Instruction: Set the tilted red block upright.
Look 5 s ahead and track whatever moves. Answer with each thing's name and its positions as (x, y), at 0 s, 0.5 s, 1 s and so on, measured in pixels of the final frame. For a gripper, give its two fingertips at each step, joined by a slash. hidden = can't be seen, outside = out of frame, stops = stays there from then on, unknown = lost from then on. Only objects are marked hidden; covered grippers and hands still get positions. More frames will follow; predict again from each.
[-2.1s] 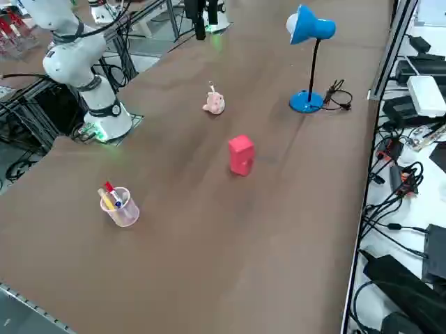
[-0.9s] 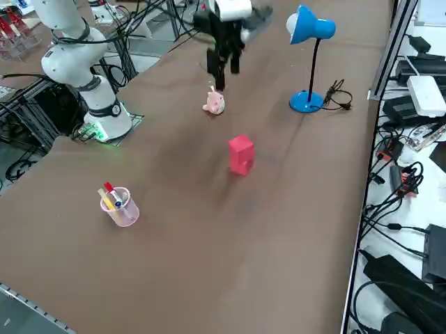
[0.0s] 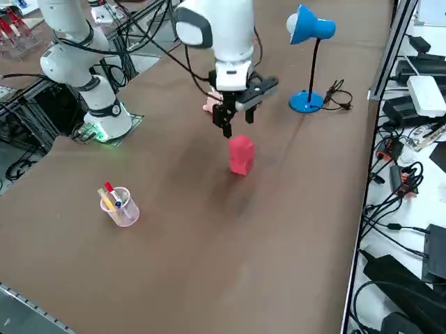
gripper: (227, 136)/(250, 122) (228, 139)/(252, 128) (228, 145)/(252, 134) (229, 147)/(252, 137) (231, 149)/(254, 139) (231, 149)/(254, 139) (230, 150)/(253, 140) (229, 151)/(252, 141) stops

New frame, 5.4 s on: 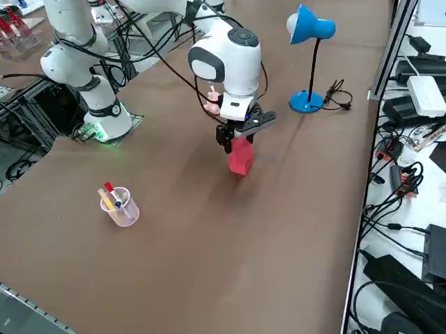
gripper: (228, 152)/(249, 143) (232, 151)/(248, 144) (232, 146)/(246, 138) (233, 144)/(243, 135) (235, 143)/(243, 134) (236, 146)/(242, 136) (235, 151)/(241, 141) stops

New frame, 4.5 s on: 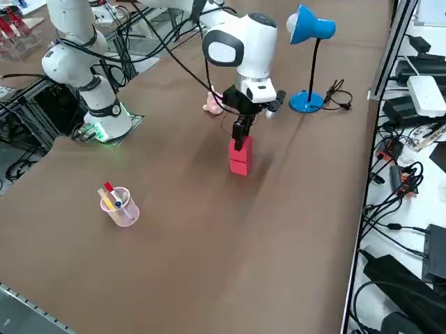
gripper: (238, 149)/(244, 140) (237, 150)/(244, 141) (237, 150)/(244, 141) (237, 151)/(244, 142) (237, 151)/(244, 142) (236, 152)/(245, 138) (236, 148)/(246, 134) (234, 129)/(244, 115) (232, 95)/(242, 83) (228, 52)/(238, 39) (217, 35)/(229, 22)

